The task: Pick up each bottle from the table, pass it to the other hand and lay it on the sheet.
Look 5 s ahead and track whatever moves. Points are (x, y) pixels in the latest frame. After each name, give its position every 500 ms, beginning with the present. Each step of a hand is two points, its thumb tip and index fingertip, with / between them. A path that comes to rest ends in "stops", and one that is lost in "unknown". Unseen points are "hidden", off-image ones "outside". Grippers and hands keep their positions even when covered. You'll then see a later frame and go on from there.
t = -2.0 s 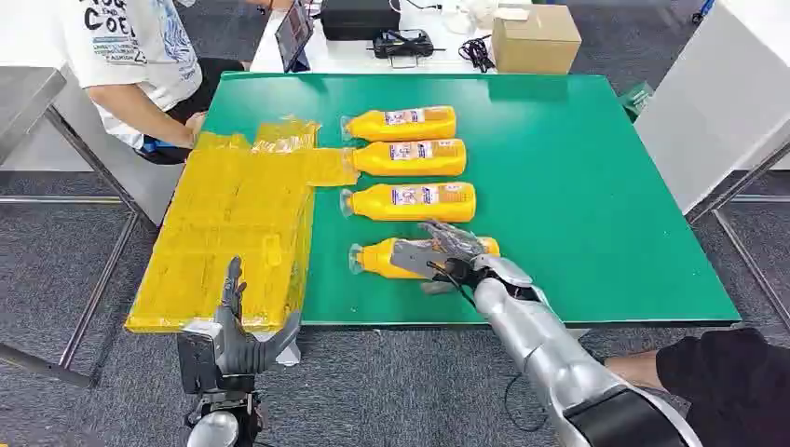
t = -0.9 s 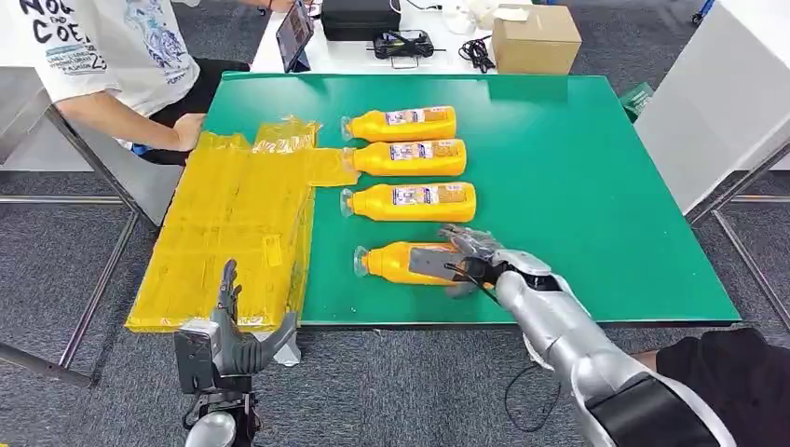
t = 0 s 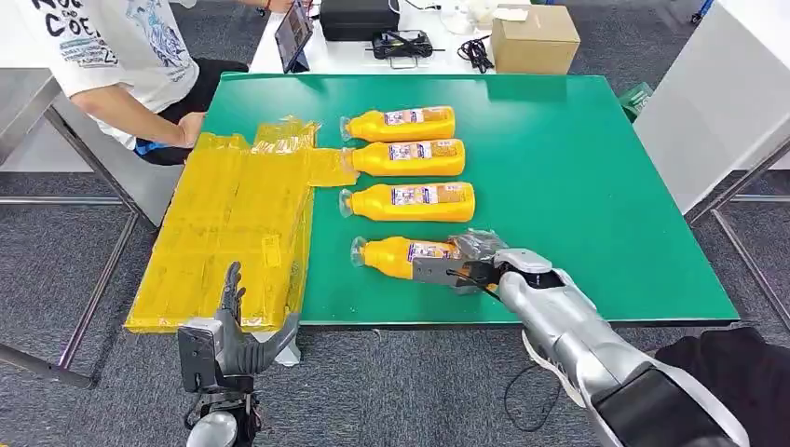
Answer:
orange juice bottle: (430, 259) (405, 185) (506, 154) (433, 222) (360, 289) (352, 289) (339, 294) (315, 317) (304, 329) stops
orange juice bottle: (411, 202) (411, 202) (411, 202) (411, 202) (411, 202) (411, 202) (411, 202) (411, 202) (411, 202) (426, 235) (433, 272)
left robot hand: (295, 314)/(236, 263) (290, 316)/(228, 265) (290, 312)/(230, 264) (305, 314)/(257, 254) (320, 316)/(284, 243) (334, 324)/(298, 249) (347, 338)/(309, 264) (348, 337)/(321, 269) (323, 337)/(301, 268) (319, 340)/(299, 279) (322, 335)/(304, 287)
right robot hand: (457, 289)/(451, 238) (432, 245)/(452, 178) (483, 210)/(543, 161) (425, 274)/(473, 222) (368, 338)/(402, 284) (359, 345)/(390, 285) (351, 352)/(378, 288) (336, 359)/(351, 306) (324, 369)/(338, 315) (321, 371)/(336, 320) (323, 373)/(340, 309)
human hand: (205, 114)/(200, 133) (206, 114)/(201, 132) (206, 111)/(201, 132) (204, 115)/(199, 138) (201, 120)/(196, 143) (200, 122)/(195, 146) (197, 128)/(193, 147) (183, 137)/(189, 149) (316, 161)/(333, 172) (385, 228)/(379, 251) (390, 205)/(388, 209)

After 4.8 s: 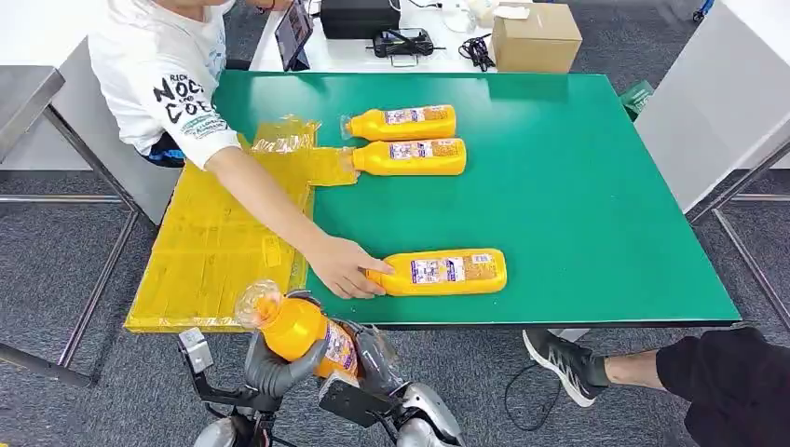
orange juice bottle: (305, 335) (300, 325) (236, 272) (197, 223) (195, 179) (237, 215) (235, 235) (235, 246) (235, 257) (235, 264) (235, 265)
left robot hand: (325, 342)/(307, 293) (317, 325)/(300, 278) (265, 270)/(236, 242) (229, 228)/(207, 196) (217, 206)/(230, 136) (253, 236)/(276, 190) (255, 256)/(274, 209) (259, 269)/(277, 224) (268, 283)/(284, 231) (286, 286)/(293, 226) (293, 267)/(293, 221)
right robot hand: (322, 373)/(337, 321) (323, 374)/(344, 291) (399, 329)/(417, 244) (439, 306)/(452, 205) (425, 314)/(432, 182) (385, 316)/(365, 195) (375, 314)/(348, 207) (369, 314)/(340, 214) (363, 313)/(334, 221) (359, 312)/(329, 224) (355, 311)/(326, 227)
human hand: (393, 269)/(384, 291) (385, 109)/(395, 86) (270, 70)/(276, 69) (201, 66)/(203, 78) (201, 114)/(199, 123) (201, 119)/(197, 131) (201, 119)/(197, 131) (201, 119)/(197, 131) (201, 118)/(198, 130) (182, 120)/(182, 133) (153, 161)/(149, 177)

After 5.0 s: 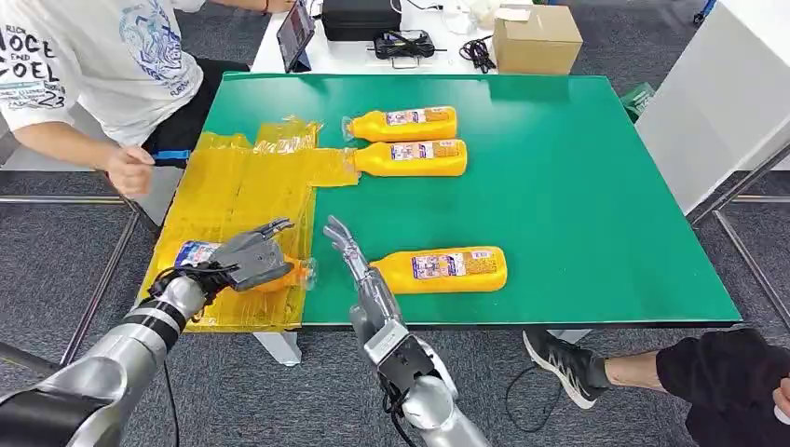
orange juice bottle: (235, 265) (235, 265) (239, 207) (243, 149) (244, 126) stops
left robot hand: (293, 267)/(293, 221) (267, 235)/(235, 156) (273, 249)/(231, 185) (279, 263)/(228, 214) (287, 275)/(233, 228) (292, 278)/(241, 231) (298, 282)/(249, 231) (302, 284)/(255, 232) (304, 285)/(258, 234) stops
right robot hand: (355, 311)/(326, 227) (325, 327)/(300, 238) (377, 296)/(369, 213) (428, 265)/(438, 187) (435, 261)/(443, 189) (417, 276)/(419, 207) (420, 287)/(413, 222) (435, 294)/(421, 231) (450, 298)/(433, 236) (460, 300)/(440, 238) (458, 298)/(435, 245)
human hand: (153, 161)/(149, 177) (181, 222)/(174, 253) (190, 176)/(183, 202) (199, 130)/(192, 151) (211, 52)/(214, 69) (217, 31)/(223, 46) (227, 49)/(229, 63) (232, 55)/(234, 69) (230, 59)/(232, 72) (228, 62)/(230, 75) (221, 61)/(224, 75)

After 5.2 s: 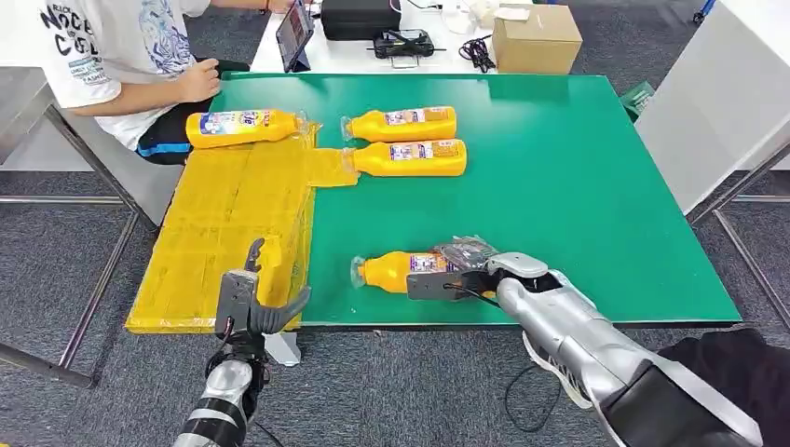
orange juice bottle: (430, 273) (406, 233) (483, 208) (481, 221) (415, 258) (354, 278) (321, 294) (308, 309) (300, 314) (276, 290) (239, 248)
orange juice bottle: (406, 158) (406, 158) (411, 160) (422, 211) (426, 256) (424, 264) stops
left robot hand: (309, 289)/(262, 240) (304, 299)/(258, 247) (310, 296)/(277, 243) (315, 297)/(291, 237) (328, 306)/(309, 236) (339, 318)/(320, 244) (337, 325)/(323, 253) (332, 329)/(320, 259) (326, 326)/(318, 274) (302, 293)/(290, 253) (269, 243)/(244, 205)
right robot hand: (457, 298)/(434, 248) (427, 274)/(423, 211) (470, 253)/(509, 206) (462, 265)/(510, 223) (412, 300)/(445, 251) (365, 320)/(382, 263) (338, 335)/(347, 276) (325, 346)/(334, 293) (318, 351)/(329, 300) (318, 335)/(334, 275) (323, 306)/(345, 232)
human hand: (216, 61)/(220, 74) (188, 59)/(196, 68) (329, 129)/(327, 147) (388, 206)/(381, 227) (371, 248)/(369, 273) (308, 112)/(312, 132) (225, 77)/(227, 96) (191, 116)/(191, 139) (189, 117)/(191, 140) (188, 119)/(191, 143) (187, 123)/(190, 146)

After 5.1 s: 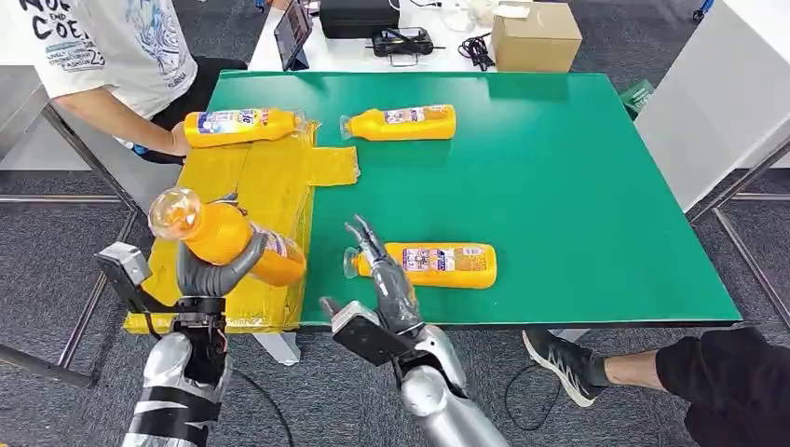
orange juice bottle: (232, 240) (207, 225) (235, 206) (225, 235) (212, 230) (210, 241) (216, 253) (222, 264) (222, 264) (229, 214) (235, 172)
left robot hand: (263, 233)/(235, 195) (248, 217)/(204, 194) (247, 242)/(274, 186) (242, 259)/(259, 211) (230, 254)/(247, 204) (233, 268)/(249, 222) (238, 279)/(253, 235) (268, 294)/(278, 228) (274, 272)/(276, 222) (233, 231)/(207, 201) (203, 201)/(154, 185)
right robot hand: (323, 300)/(347, 223) (372, 283)/(379, 198) (362, 283)/(353, 173) (352, 295)/(337, 190) (337, 303)/(320, 205) (334, 305)/(315, 212) (332, 305)/(312, 215) (323, 307)/(304, 220) (318, 309)/(299, 222) (343, 287)/(352, 206) (366, 271)/(396, 195)
human hand: (186, 123)/(190, 147) (185, 127)/(189, 151) (184, 131)/(188, 152) (185, 130)/(189, 152) (188, 117)/(191, 138) (185, 125)/(189, 147) (184, 130)/(188, 151) (165, 78)/(174, 90) (191, 214)/(169, 236) (194, 177)/(179, 206) (209, 145)/(200, 179)

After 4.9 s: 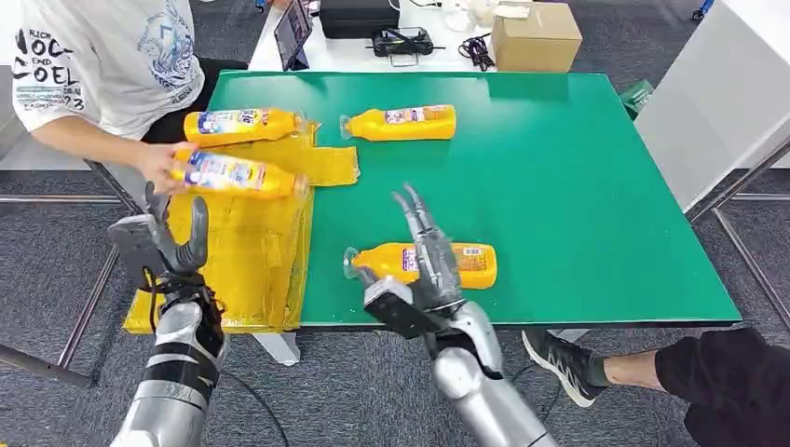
orange juice bottle: (235, 174) (237, 166) (240, 157) (242, 151) stops
orange juice bottle: (423, 264) (423, 264) (423, 264) (423, 264) (424, 265) (425, 266) (420, 252) (415, 220) (452, 207) (390, 243) (330, 275)
orange juice bottle: (400, 123) (400, 123) (400, 123) (403, 133) (411, 168) (409, 177) (409, 177) (409, 177) (409, 177) (417, 203) (425, 236)
left robot hand: (200, 199)/(152, 184) (218, 210)/(163, 187) (235, 221)/(175, 190) (250, 230)/(185, 193) (253, 231)/(189, 193) (257, 233)/(194, 195) (260, 239)/(198, 201) (269, 251)/(215, 210) (297, 263)/(267, 207) (325, 287)/(308, 208) (336, 299)/(326, 210)
right robot hand: (363, 270)/(395, 194) (377, 274)/(398, 201) (392, 277)/(401, 209) (408, 282)/(406, 217) (428, 290)/(416, 228) (438, 294)/(422, 235) (437, 283)/(427, 228) (430, 260)/(440, 205) (448, 252)/(480, 198) (392, 291)/(421, 233) (334, 322)/(357, 263)
human hand: (196, 147)/(186, 183) (262, 135)/(252, 166) (329, 124)/(319, 150) (383, 124)/(373, 147) (386, 159)/(376, 182) (348, 115)/(346, 135) (294, 35)/(305, 49) outside (331, 140)/(351, 122) (364, 180)/(367, 187) (389, 219)/(379, 242)

